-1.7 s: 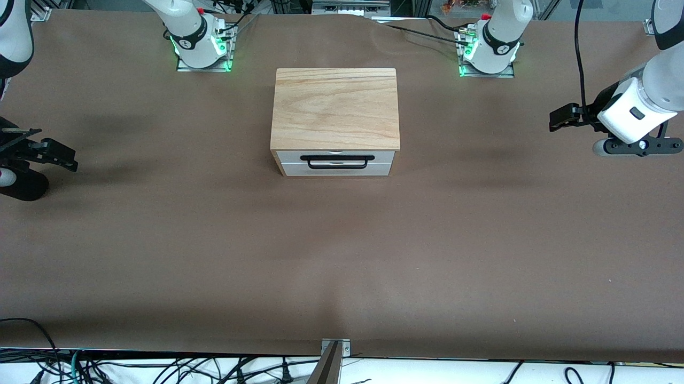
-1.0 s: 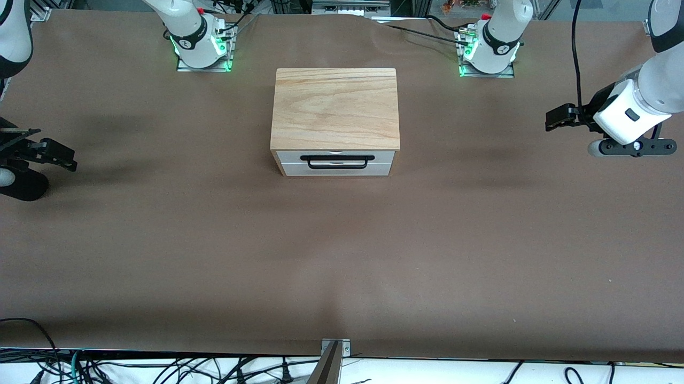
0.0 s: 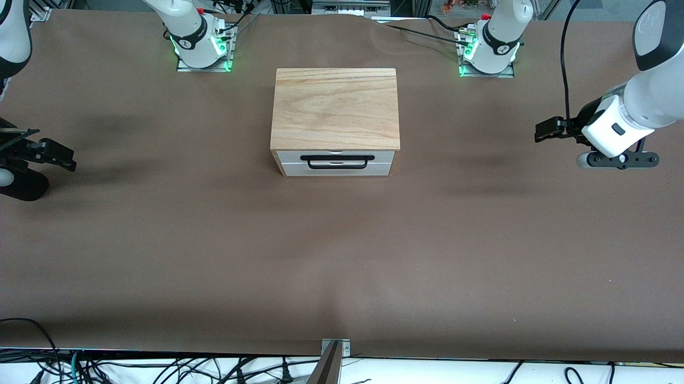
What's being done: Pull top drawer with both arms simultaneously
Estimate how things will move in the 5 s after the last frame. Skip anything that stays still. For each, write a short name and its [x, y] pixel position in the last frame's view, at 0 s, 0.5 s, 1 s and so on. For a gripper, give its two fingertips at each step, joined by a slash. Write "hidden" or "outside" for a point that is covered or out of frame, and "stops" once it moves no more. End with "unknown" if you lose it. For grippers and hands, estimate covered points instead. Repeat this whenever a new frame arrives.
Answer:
robot's left gripper: [537, 137]/[575, 138] [523, 155]/[558, 156] [497, 173]/[528, 173] [463, 180]/[489, 180] [435, 184]/[453, 187] [412, 177]/[420, 185] [395, 171]/[395, 183] [374, 166]/[372, 179] [362, 161]/[360, 171] [356, 159]/[355, 168] [354, 161]/[354, 165]
robot's right gripper: [28, 168]/[72, 168] [28, 168]/[72, 168] [34, 170]/[77, 169] [91, 181]/[124, 179] [160, 192]/[179, 189] [212, 200]/[222, 196] [259, 202]/[262, 195] [284, 198]/[284, 189] [302, 187]/[301, 175] [315, 177]/[313, 164] [318, 174]/[317, 162]

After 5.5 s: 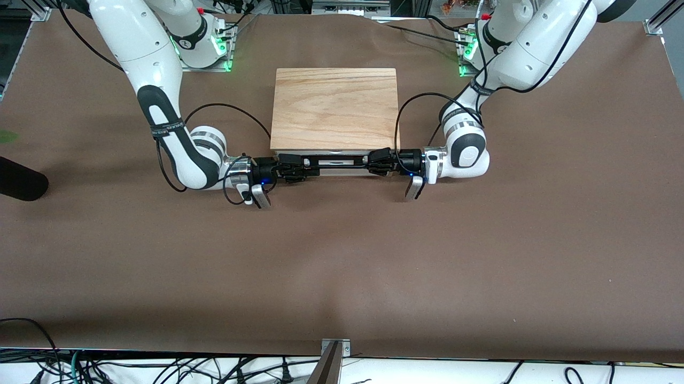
white-fronted wooden drawer with black handle: [336, 157] [336, 157] [336, 157] [336, 157] [336, 157] [336, 158] [336, 162] [336, 167] [337, 173] [337, 179] [337, 181]
robot's left gripper: [354, 161]/[353, 164] [354, 161]/[353, 164] [354, 161]/[353, 164] [353, 161]/[353, 164] [353, 161]/[353, 164] [354, 164]/[354, 166] [355, 169]/[355, 171] [356, 177]/[356, 180] [357, 187]/[356, 189] [357, 197]/[357, 198] [357, 198]/[357, 199]
robot's right gripper: [321, 170]/[320, 162] [322, 168]/[321, 162] [320, 165]/[319, 159] [320, 161]/[320, 159] [320, 162]/[320, 159] [321, 164]/[321, 162] [322, 169]/[322, 167] [322, 178]/[322, 176] [323, 188]/[323, 187] [323, 198]/[323, 196] [323, 199]/[323, 197]

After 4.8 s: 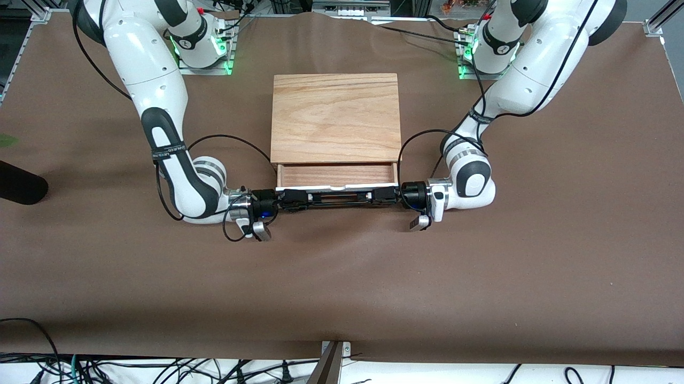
robot's right gripper: [323, 199]/[323, 197] [323, 199]/[323, 197] [323, 199]/[323, 198] [324, 200]/[324, 199] [324, 201]/[324, 199] [324, 201]/[324, 200] [324, 201]/[324, 200] [324, 201]/[324, 200] [326, 198]/[326, 197] [323, 209]/[323, 208] [323, 213]/[323, 212]

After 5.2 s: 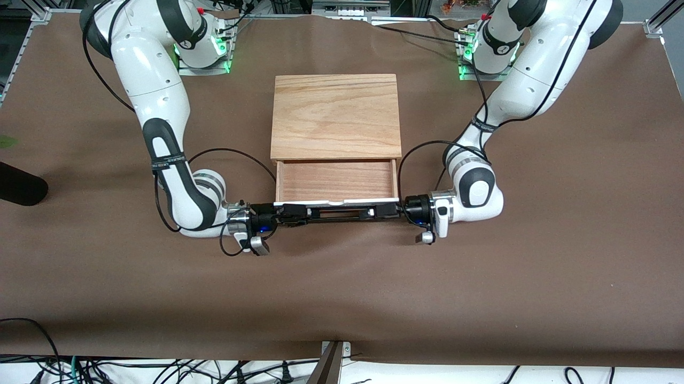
robot's left gripper: [360, 214]/[360, 215] [382, 217]/[379, 220] [386, 213]/[383, 217] [403, 204]/[402, 209] [418, 192]/[422, 197] [439, 170]/[453, 175] [474, 144]/[494, 151] [511, 118]/[543, 123] [549, 110]/[590, 115] [555, 109]/[597, 115] [559, 100]/[602, 102]
robot's right gripper: [322, 214]/[322, 213] [316, 220]/[316, 219] [299, 236]/[299, 232] [283, 245]/[282, 238] [276, 250]/[279, 243] [248, 259]/[257, 248] [222, 267]/[237, 253] [203, 266]/[223, 255] [189, 262]/[217, 256] [161, 255]/[192, 251] [135, 246]/[170, 242]

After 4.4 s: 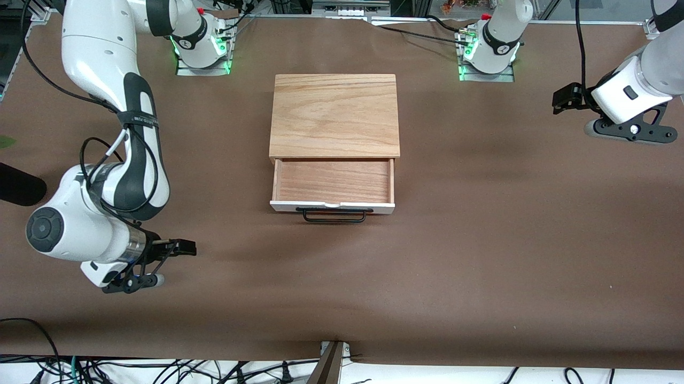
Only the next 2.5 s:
robot's left gripper: [556, 110]/[598, 116] [559, 101]/[602, 103] [556, 96]/[598, 98] stops
robot's right gripper: [163, 257]/[194, 252] [139, 247]/[174, 243] [88, 231]/[125, 230] [55, 214]/[93, 215] [46, 198]/[88, 197] [45, 175]/[88, 175]

